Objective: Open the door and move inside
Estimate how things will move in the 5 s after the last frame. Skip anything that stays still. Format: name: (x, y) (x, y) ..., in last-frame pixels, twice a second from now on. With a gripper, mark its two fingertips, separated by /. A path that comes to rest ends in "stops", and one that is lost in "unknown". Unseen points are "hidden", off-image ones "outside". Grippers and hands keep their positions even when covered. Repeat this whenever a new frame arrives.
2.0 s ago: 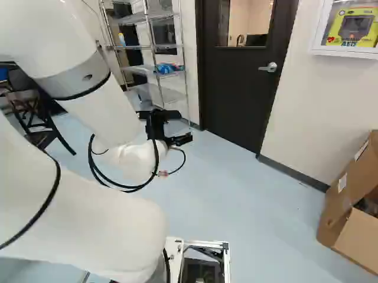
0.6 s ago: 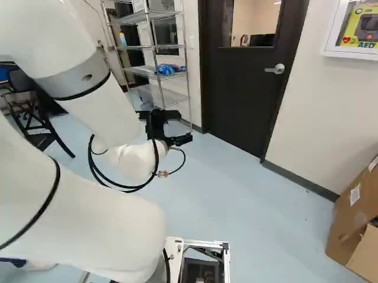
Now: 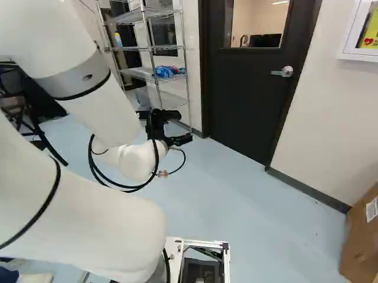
dark door with window and lever handle: (256, 76) (250, 78) (230, 79) (206, 80) (183, 81) (162, 82) (146, 85) (139, 88) stops
black two-finger gripper: (155, 135)/(191, 136) (155, 135)/(191, 136) (155, 135)/(191, 136) (155, 135)/(191, 136) (155, 135)/(191, 136) (155, 135)/(191, 136) (155, 135)/(191, 136) (155, 135)/(191, 136) (155, 135)/(191, 136) (156, 132)/(191, 133) (158, 125)/(191, 127)

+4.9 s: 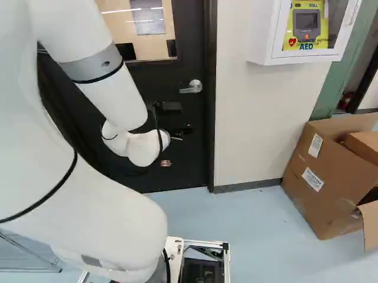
black two-finger gripper: (158, 127)/(191, 129) (159, 118)/(192, 119) (159, 108)/(191, 109) (159, 98)/(190, 100) (159, 89)/(189, 91) (160, 84)/(188, 85) (161, 82)/(189, 83) (163, 84)/(190, 85) (164, 90)/(191, 91) (167, 96)/(192, 97) (169, 101)/(193, 102)

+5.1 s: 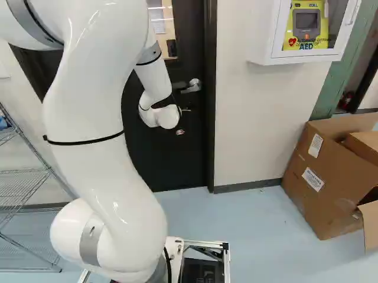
dark door with window and lever handle: (138, 89) (138, 89) (138, 89) (137, 89) (136, 88) (135, 86) (134, 85) (132, 85) (131, 84) stops
black two-finger gripper: (169, 101)/(194, 103) (171, 104)/(194, 106) (172, 103)/(194, 104) (172, 101)/(194, 102) (172, 100)/(193, 101) (172, 99)/(192, 100) (170, 98)/(190, 100) (168, 98)/(187, 100) (165, 98)/(184, 100) (163, 98)/(182, 100) (161, 98)/(180, 100)

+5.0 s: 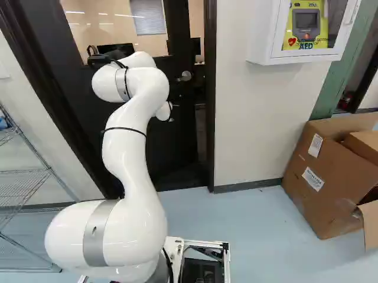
black two-finger gripper: (161, 98)/(180, 100) (159, 99)/(178, 100) (157, 100)/(177, 101) (157, 102)/(178, 103) (157, 105)/(179, 106) (157, 107)/(180, 109) (156, 111)/(181, 112) (155, 115)/(182, 116) (154, 119)/(184, 120) (152, 124)/(185, 125) (150, 127)/(185, 129)

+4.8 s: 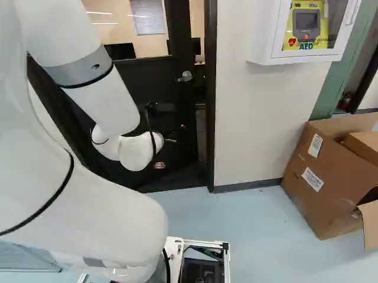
dark door with window and lever handle: (129, 83) (129, 83) (135, 84) (140, 85) (146, 87) (151, 90) (155, 92) (158, 94) (160, 96) stops

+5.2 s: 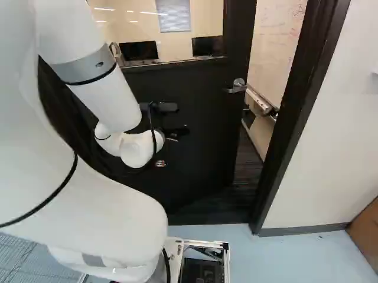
dark door with window and lever handle: (161, 97) (161, 97) (160, 97) (157, 95) (153, 94) (149, 93) (146, 92) (142, 91) (139, 90) (135, 89) (132, 88)
black two-finger gripper: (155, 127)/(188, 129) (159, 124)/(191, 127) (161, 122)/(191, 125) (160, 120)/(189, 123) (158, 118)/(186, 121) (157, 116)/(184, 119) (155, 115)/(181, 117) (152, 115)/(178, 115) (150, 114)/(175, 114) (147, 113)/(171, 113) (145, 113)/(169, 112)

